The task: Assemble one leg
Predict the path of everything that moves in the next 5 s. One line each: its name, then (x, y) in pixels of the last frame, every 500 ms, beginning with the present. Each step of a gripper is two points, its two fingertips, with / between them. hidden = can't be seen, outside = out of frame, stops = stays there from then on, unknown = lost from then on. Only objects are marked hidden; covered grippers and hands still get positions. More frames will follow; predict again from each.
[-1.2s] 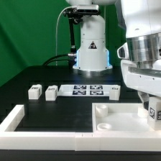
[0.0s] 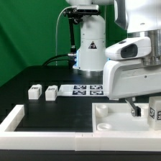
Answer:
gripper: (140, 116)/outside (148, 114)/outside (149, 112)/outside (153, 111)/(160, 115) (150, 110)/outside (142, 113)/outside (141, 115)/outside (149, 114)/outside (151, 113)/outside (156, 112)/outside (159, 112)/(159, 116)

